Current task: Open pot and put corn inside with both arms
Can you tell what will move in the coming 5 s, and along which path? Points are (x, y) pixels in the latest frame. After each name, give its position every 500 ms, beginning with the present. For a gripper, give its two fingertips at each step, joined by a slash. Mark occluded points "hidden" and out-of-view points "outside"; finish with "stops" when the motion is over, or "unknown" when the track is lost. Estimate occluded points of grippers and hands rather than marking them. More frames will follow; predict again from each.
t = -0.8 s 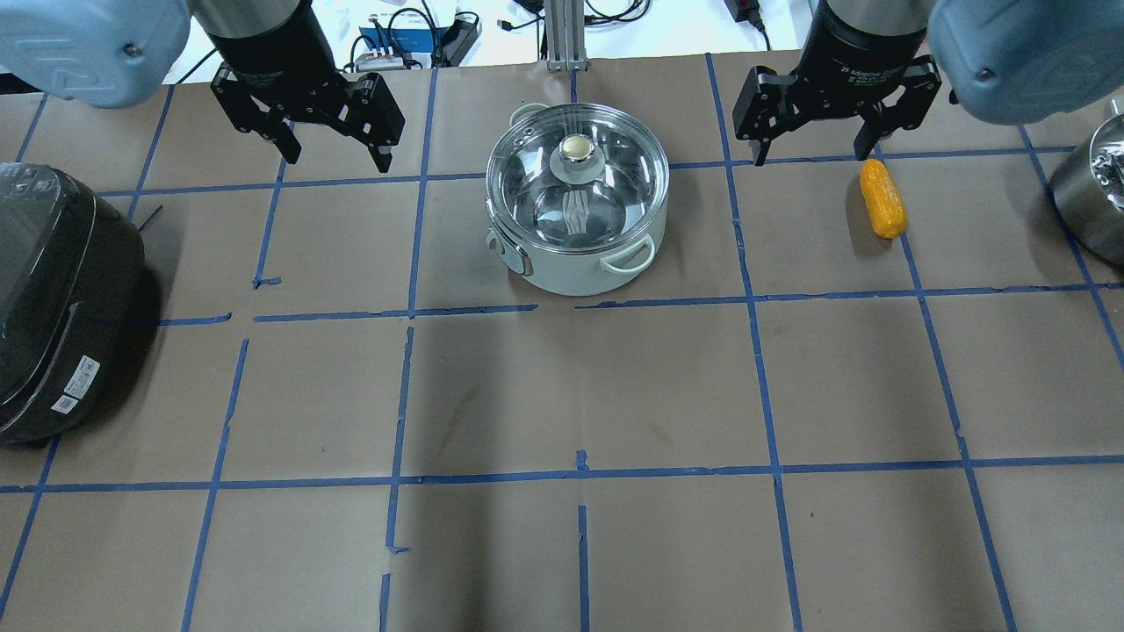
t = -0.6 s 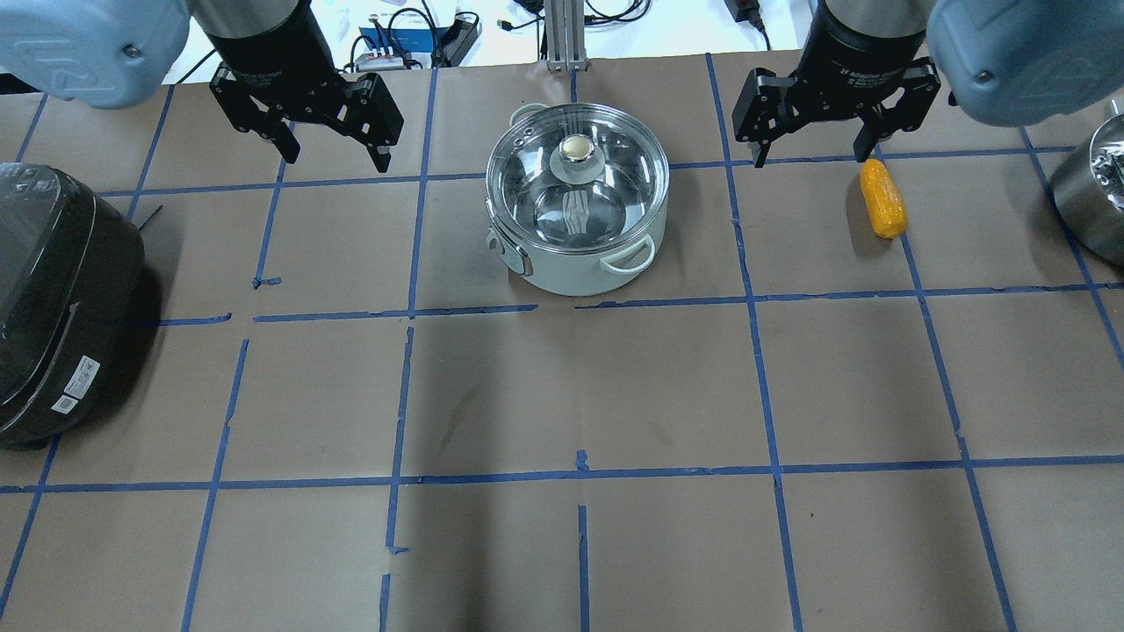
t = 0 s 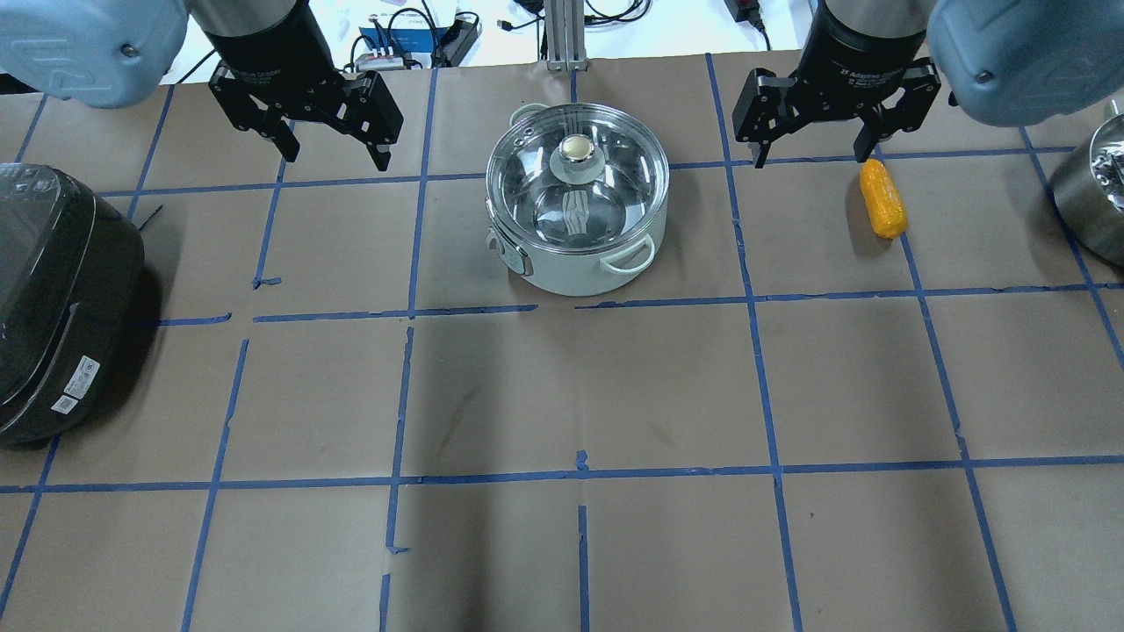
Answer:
glass pot lid: (578, 176) (578, 176) (578, 176) (578, 176) (578, 176) (579, 177) (544, 172) (443, 158) (353, 148) (354, 171) (355, 193)
robot's left gripper: (298, 156)/(382, 163) (308, 133)/(391, 140) (437, 116)/(513, 115) (532, 126)/(602, 122) (541, 146)/(609, 143) (554, 158)/(601, 156) (552, 145)/(590, 143) (422, 101)/(464, 99) (321, 136)/(355, 133) (330, 176)/(360, 174) (319, 191)/(354, 189)
robot's right gripper: (760, 161)/(853, 156) (760, 161)/(853, 156) (758, 160)/(851, 156) (758, 160)/(851, 155) (758, 157)/(851, 152) (759, 156)/(852, 151) (758, 157)/(851, 152) (759, 157)/(852, 152) (769, 148)/(861, 142) (833, 94)/(919, 95) (865, 120)/(934, 121)

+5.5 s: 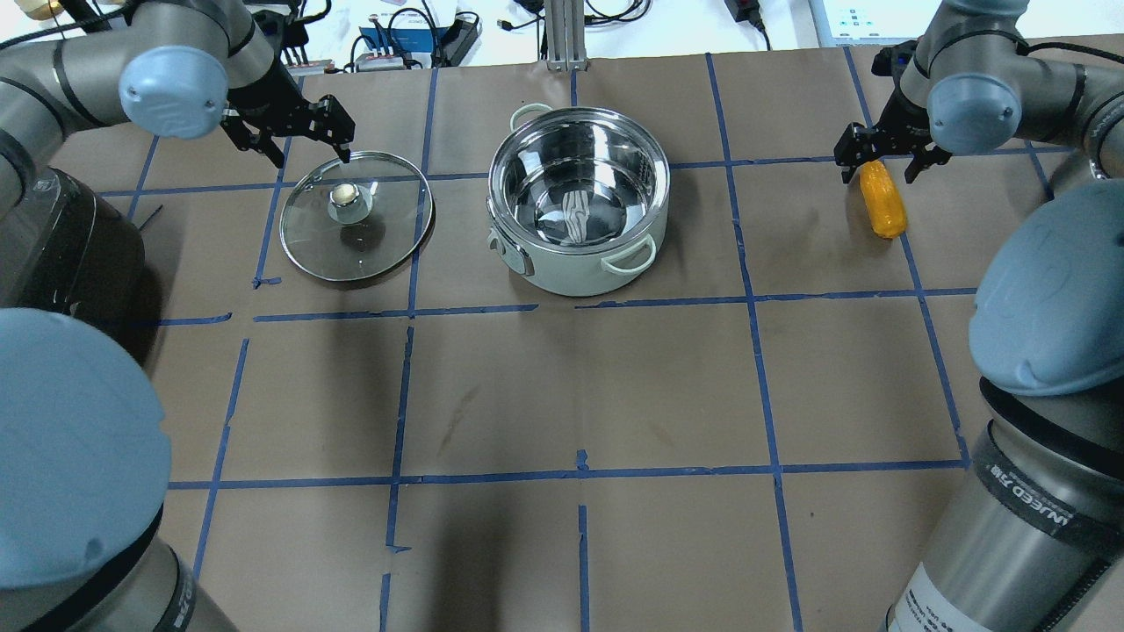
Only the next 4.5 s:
yellow corn cob: (882, 198) (892, 192) (891, 168) (800, 127) (657, 143) (585, 176) (574, 197) stops
robot's left gripper: (282, 162)/(343, 157) (228, 140)/(307, 136) (246, 166)/(330, 168) (243, 176)/(327, 178) stops
robot's right gripper: (850, 174)/(909, 174) (860, 195)/(902, 195) (883, 156)/(910, 155) (784, 112)/(814, 108) (615, 131)/(644, 127) (565, 171)/(591, 168) (559, 190)/(595, 186) (556, 147)/(624, 140) (678, 118)/(757, 116) (744, 151)/(834, 155)

